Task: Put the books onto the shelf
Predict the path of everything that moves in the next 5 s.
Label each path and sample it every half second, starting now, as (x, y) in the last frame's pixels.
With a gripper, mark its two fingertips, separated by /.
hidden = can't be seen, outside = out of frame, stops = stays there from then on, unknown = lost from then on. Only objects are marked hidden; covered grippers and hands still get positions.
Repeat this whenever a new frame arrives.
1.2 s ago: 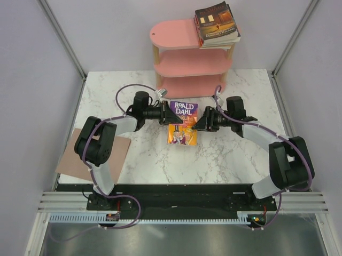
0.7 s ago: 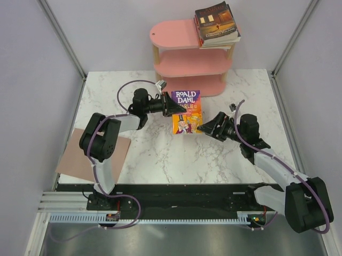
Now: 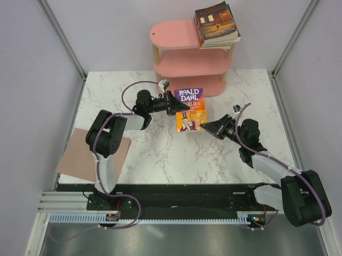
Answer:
purple and orange Roald Dahl book: (190, 110) (192, 98) (181, 43) (214, 16) (215, 17) (214, 19) stops
robot's left gripper: (190, 109)/(190, 108) (166, 103)/(167, 97) (161, 119)/(163, 113) (162, 128)/(164, 123) (162, 130)/(164, 125) (162, 130)/(164, 125) (161, 132)/(164, 126) stops
robot's right gripper: (201, 126)/(201, 126) (203, 112)/(203, 112) (200, 60)/(200, 60) (227, 26)/(227, 26) (227, 30)/(227, 30) (232, 25)/(233, 32) (233, 27)/(233, 32) (234, 27)/(234, 28) (236, 27)/(236, 28) (237, 32)/(237, 33) (240, 30)/(239, 35)

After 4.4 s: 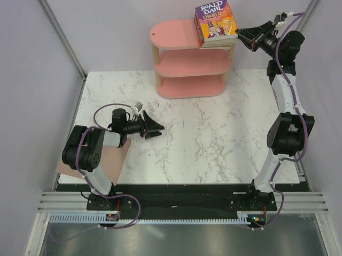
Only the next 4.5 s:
robot's left gripper: (161, 133)/(164, 128) (161, 134)/(164, 128) (161, 135)/(164, 130) (161, 136)/(164, 131) (161, 136)/(164, 131) (161, 136)/(164, 131) (160, 137)/(164, 131) (160, 137)/(164, 132) (160, 137)/(164, 132) (153, 120)/(162, 116)
robot's right gripper: (237, 32)/(237, 33) (239, 30)/(238, 35) (252, 32)/(255, 35) (201, 50)/(201, 50) (200, 55)/(200, 55) (205, 53)/(205, 53) (205, 49)/(205, 49) (204, 48)/(204, 48) (205, 55)/(206, 55) (206, 101)/(223, 102)

